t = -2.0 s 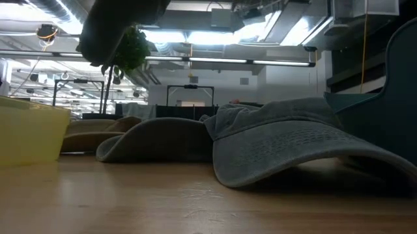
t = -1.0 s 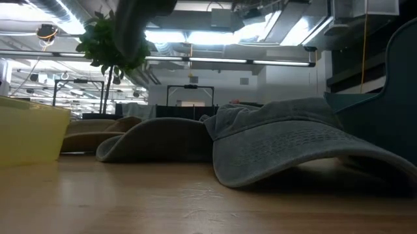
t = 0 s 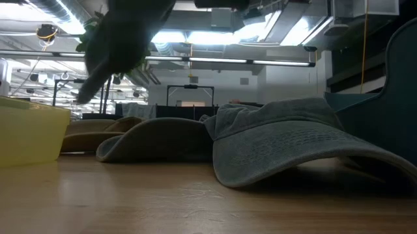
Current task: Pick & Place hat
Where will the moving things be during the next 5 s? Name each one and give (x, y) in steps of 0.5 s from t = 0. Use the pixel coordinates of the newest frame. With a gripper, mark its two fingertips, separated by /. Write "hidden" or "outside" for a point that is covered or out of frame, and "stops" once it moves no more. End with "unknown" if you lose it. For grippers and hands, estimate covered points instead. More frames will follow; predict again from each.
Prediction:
gray baseball cap: (124, 39) (121, 49) (139, 55) (157, 62) (175, 68) (182, 52) (190, 36) (182, 30) (173, 28) (157, 42) (142, 57)
robot's right gripper: outside/(198, 6) outside/(194, 13) (189, 19)/(193, 29) (213, 39)/(213, 39) (213, 9)/(213, 9) outside outside outside outside outside outside

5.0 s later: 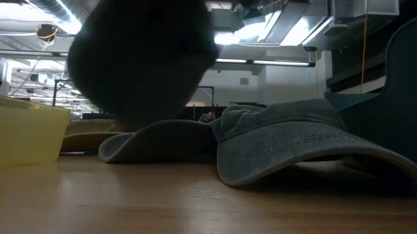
gray baseball cap: (142, 57) (130, 86) (186, 66) (175, 62) (177, 64) (181, 70) (188, 68) (187, 65) (187, 64) (190, 65) (197, 60)
robot's left gripper: outside (151, 36)/(151, 36) (176, 22)/(176, 22) (175, 19)/(175, 19) (182, 9)/(182, 9) (159, 11)/(159, 11) outside outside outside/(143, 11) (151, 19)/(137, 32) (160, 28)/(139, 45)
robot's right gripper: outside outside (192, 33)/(200, 41) (185, 17)/(196, 24) (188, 33)/(199, 36) (197, 39)/(197, 39) (210, 35)/(210, 35) (204, 31)/(204, 32) (203, 32)/(204, 33) (201, 28)/(201, 29) (198, 7)/(198, 8)

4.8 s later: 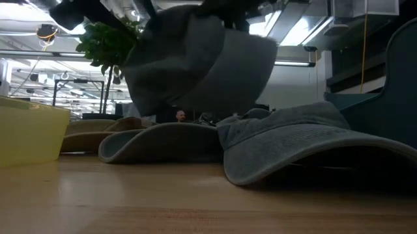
gray baseball cap: (197, 62) (197, 55) (191, 47) (186, 39) (148, 36) (132, 40) (145, 55) (163, 49) (162, 46) (159, 51) (158, 53)
robot's left gripper: (159, 26)/(139, 43) (156, 20)/(136, 39) (157, 13)/(139, 34) outside/(157, 3) outside outside (162, 15)/(161, 15) (161, 10)/(161, 9) (155, 3)/(155, 2) (165, 17)/(165, 17) (164, 11)/(164, 10)
robot's right gripper: (198, 16)/(198, 16) (199, 3)/(199, 4) outside outside (210, 36)/(211, 44) (215, 29)/(213, 39) (237, 44)/(231, 48) (262, 69)/(256, 71) (254, 36)/(255, 43) (236, 22)/(235, 33) outside/(231, 12)

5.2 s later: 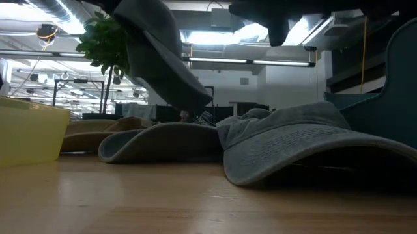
gray baseball cap: (158, 52) (151, 42) (108, 37) (56, 32) (4, 27) (2, 54) (2, 63) (2, 67) (5, 68) (7, 70) (11, 70)
robot's left gripper: (164, 10)/(164, 10) (167, 5)/(167, 5) outside outside outside outside outside outside outside outside outside
robot's right gripper: outside/(230, 9) outside/(221, 10) (221, 3)/(221, 13) (221, 3)/(222, 14) (221, 2)/(221, 13) (221, 3)/(221, 13) (221, 2)/(221, 13) (221, 3)/(221, 13) (217, 8)/(219, 17) stops

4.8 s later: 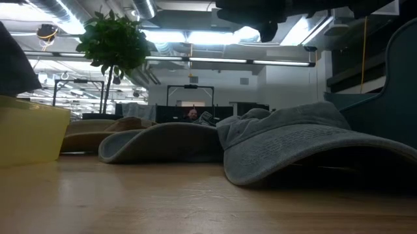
gray baseball cap: (8, 69) (16, 72) (33, 77) (28, 77) (23, 81) (16, 82) (12, 92) (12, 92) (12, 92) (12, 93) (6, 96)
robot's left gripper: outside outside outside outside outside outside outside outside (84, 36)/(84, 36) (28, 58)/(28, 58) outside
robot's right gripper: (217, 6)/(219, 15) (217, 6)/(219, 15) (218, 9)/(219, 18) (219, 16)/(220, 24) (219, 15)/(220, 23) (219, 15)/(220, 23) (219, 15)/(220, 23) (219, 16)/(220, 24) (220, 23)/(222, 31) stops

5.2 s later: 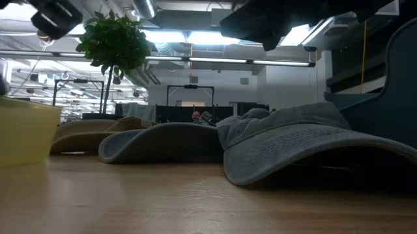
washed gray baseball cap: (311, 143) (311, 143) (311, 143) (311, 143) (311, 143) (308, 143) (305, 144) (300, 141) (275, 125) (255, 118) (249, 118)
robot's left gripper: outside (73, 2)/(73, 1) outside (164, 41)/(157, 40) (174, 61)/(170, 63) (176, 62)/(173, 63) (176, 61)/(173, 63) (176, 62)/(173, 63) (177, 61)/(173, 62) (216, 16)/(218, 9) (229, 52)/(232, 54)
robot's right gripper: (222, 27)/(223, 34) (223, 33)/(224, 38) (236, 56)/(236, 62) (260, 61)/(260, 63) (281, 84)/(282, 90) (296, 125)/(297, 124) (298, 142)/(297, 140) (287, 117)/(287, 117) (253, 56)/(253, 56) (244, 56)/(244, 56) (241, 53)/(241, 53)

